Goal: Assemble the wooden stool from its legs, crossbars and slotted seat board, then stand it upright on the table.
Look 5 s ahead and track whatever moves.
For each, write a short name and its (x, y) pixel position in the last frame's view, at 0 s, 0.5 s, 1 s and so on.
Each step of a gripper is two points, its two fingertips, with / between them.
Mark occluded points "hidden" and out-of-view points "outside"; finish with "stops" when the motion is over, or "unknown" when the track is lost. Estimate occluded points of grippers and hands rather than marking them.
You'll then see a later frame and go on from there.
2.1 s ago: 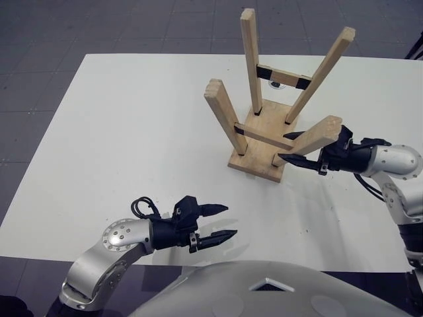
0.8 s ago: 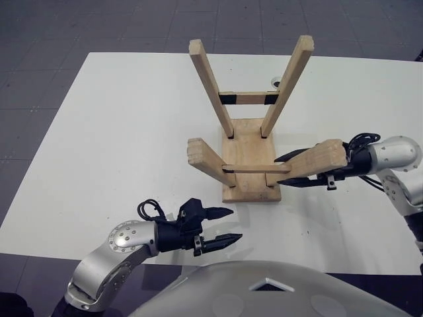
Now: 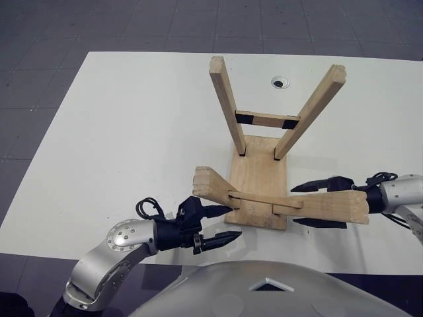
wooden stool: (266, 160) (266, 160) (266, 159) (266, 159) (265, 153) (264, 149) (264, 148) (263, 148) (261, 148) (261, 146) (261, 144)
left gripper: (233, 209)/(242, 232) (234, 209)/(242, 232) (234, 208)/(243, 231) (235, 207)/(245, 230) (239, 207)/(248, 229) (230, 197)/(240, 219) (199, 187)/(209, 206) (167, 151)/(187, 159) (176, 153)/(197, 157) (184, 153)/(207, 161) (193, 153)/(216, 165)
right gripper: (290, 190)/(293, 221) (298, 189)/(295, 222) (306, 187)/(298, 224) (291, 183)/(279, 219) (290, 173)/(274, 207) (293, 172)/(275, 207) (315, 177)/(294, 209) (346, 167)/(315, 177) (359, 163)/(311, 161) (371, 149)/(317, 149) (383, 134)/(323, 137)

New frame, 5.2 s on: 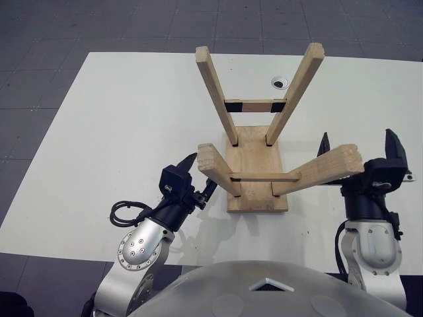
left gripper: (197, 153)/(220, 166) (186, 125)/(212, 136) (184, 119)/(210, 129) (187, 120)/(213, 131) (189, 122)/(214, 132) (190, 124)/(215, 133) (190, 124)/(215, 134) (194, 105)/(221, 120) (218, 45)/(254, 79) (254, 81)/(288, 111) (221, 0)/(288, 0)
right gripper: (387, 129)/(326, 132) (417, 71)/(381, 70) (398, 55)/(364, 82) (380, 17)/(337, 36) (357, 28)/(314, 52) (332, 55)/(290, 87) (373, 54)/(330, 71) (409, 59)/(368, 62) (421, 78)/(390, 77) (411, 83)/(367, 81) (406, 81)/(364, 78)

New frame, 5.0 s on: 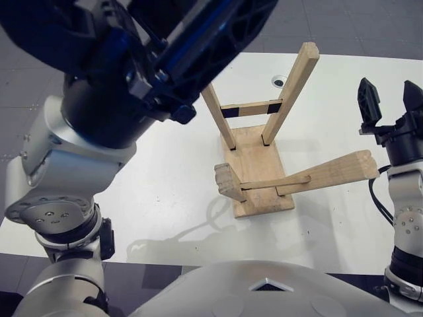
wooden stool: (263, 147) (183, 155) (184, 140) (181, 141) (181, 141) (182, 140) (182, 139) (185, 138) (190, 136) (233, 155) (241, 154)
left gripper: (221, 0)/(288, 0) (278, 155)/(298, 188) (219, 8)/(251, 28) (123, 28)/(145, 61) (48, 99)/(61, 145) (71, 108)/(79, 147) (95, 117)/(98, 150) (122, 130)/(122, 155) (153, 145)/(151, 162) (194, 165)/(190, 184) (206, 168)/(203, 187)
right gripper: (406, 81)/(364, 78) (411, 81)/(367, 79) (397, 89)/(355, 88) (357, 110)/(321, 134) (315, 153)/(293, 195) (312, 153)/(291, 195) (309, 154)/(288, 194) (305, 153)/(287, 197) (300, 151)/(285, 201) (306, 139)/(292, 197) (299, 151)/(291, 198)

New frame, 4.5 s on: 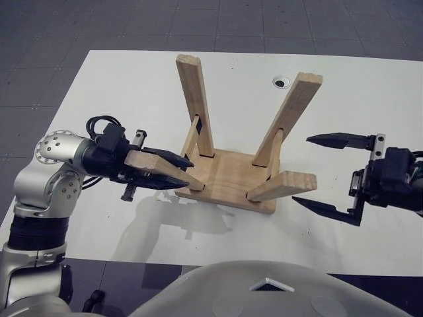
wooden stool: (233, 155) (241, 154) (249, 154) (251, 155) (252, 155) (251, 154) (249, 162) (251, 195) (260, 199) (258, 188) (258, 188)
left gripper: (194, 165)/(190, 184) (206, 168)/(203, 187) (217, 172)/(216, 191) (220, 168)/(219, 188) (223, 166)/(223, 185) (224, 168)/(223, 187) (225, 157)/(223, 174) (228, 149)/(223, 157) (241, 153)/(243, 151) (215, 131)/(219, 118) (196, 132)/(188, 123)
right gripper: (306, 139)/(292, 197) (299, 151)/(291, 198) (292, 162)/(291, 199) (288, 178)/(293, 193) (288, 179)/(290, 193) (287, 174)/(286, 191) (294, 162)/(296, 179) (301, 155)/(309, 161) (282, 156)/(286, 153) (288, 155)/(297, 145) (321, 147)/(344, 135)

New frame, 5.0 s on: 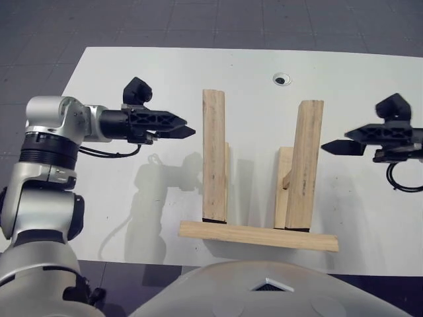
wooden stool: (258, 188) (258, 188) (258, 188) (258, 188) (258, 183) (257, 174) (257, 168) (259, 177) (261, 182) (263, 170) (265, 157)
left gripper: (196, 132)/(188, 123) (166, 205)/(148, 256) (187, 203)/(176, 250) (208, 200)/(204, 245) (216, 198)/(215, 234) (214, 195)/(215, 221) (212, 194)/(214, 213) (209, 195)/(211, 213) (206, 188)/(209, 202) (209, 165)/(211, 171) (211, 141)/(214, 139)
right gripper: (321, 147)/(344, 135) (352, 199)/(357, 248) (330, 207)/(332, 248) (308, 214)/(307, 248) (298, 213)/(296, 241) (296, 207)/(293, 229) (296, 203)/(292, 222) (306, 204)/(306, 223) (317, 196)/(320, 210) (317, 167)/(320, 173) (317, 139)/(320, 136)

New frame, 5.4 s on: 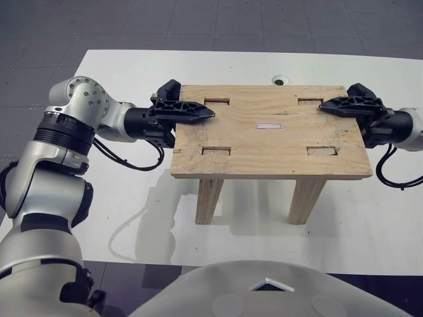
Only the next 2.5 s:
left gripper: (213, 122)/(215, 114) (193, 133)/(188, 115) (169, 97)/(175, 99) (158, 78)/(184, 87) (162, 90)/(191, 93) (157, 95)/(184, 97)
right gripper: (317, 116)/(319, 107) (339, 119)/(364, 92) (376, 47)/(366, 33) (318, 40)/(276, 63) (304, 27)/(258, 47) (363, 53)/(321, 58)

